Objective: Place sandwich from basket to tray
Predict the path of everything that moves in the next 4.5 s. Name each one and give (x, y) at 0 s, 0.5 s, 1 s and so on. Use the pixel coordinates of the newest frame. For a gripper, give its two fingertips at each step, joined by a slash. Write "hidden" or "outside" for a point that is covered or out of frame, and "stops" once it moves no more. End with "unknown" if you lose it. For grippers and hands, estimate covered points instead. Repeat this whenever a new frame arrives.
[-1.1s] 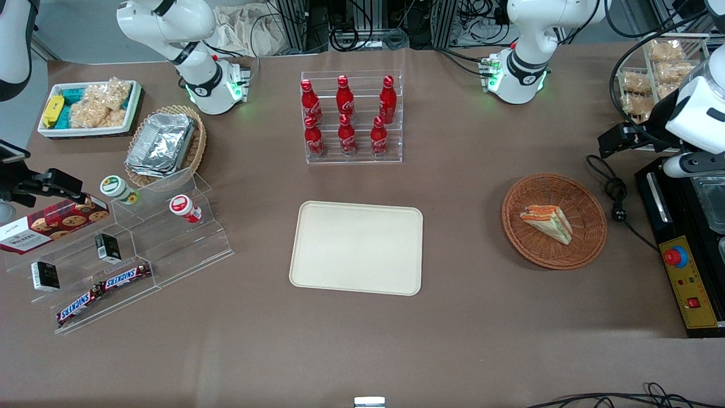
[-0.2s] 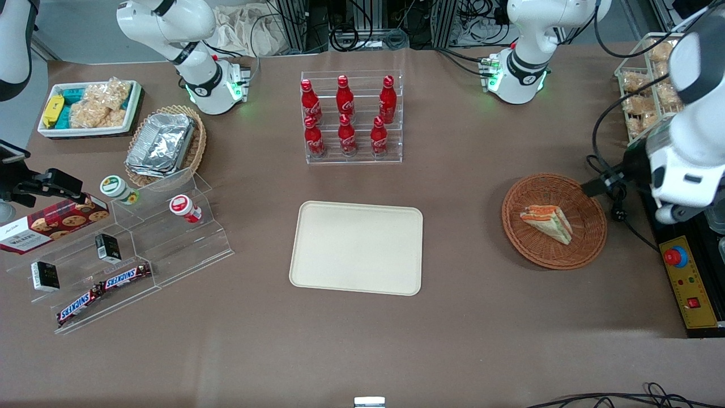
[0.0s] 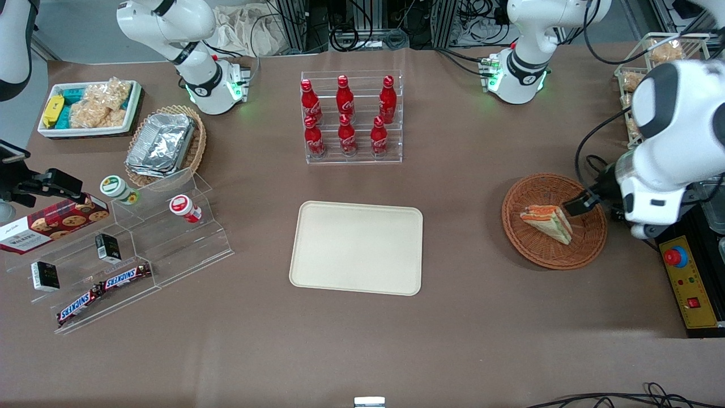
wrapped triangular sandwich: (548, 222) (548, 222) (548, 222) (562, 219) (555, 211) (457, 227) (403, 237) (401, 244) stops
gripper: (573, 212)/(602, 189) (549, 226)/(567, 201) (545, 234)/(558, 209) (551, 230)/(557, 219) (549, 210)/(554, 205) (451, 223)/(458, 221) (398, 230)/(403, 230) (394, 240)/(412, 240) (418, 249)/(451, 241) (494, 201)/(532, 192)

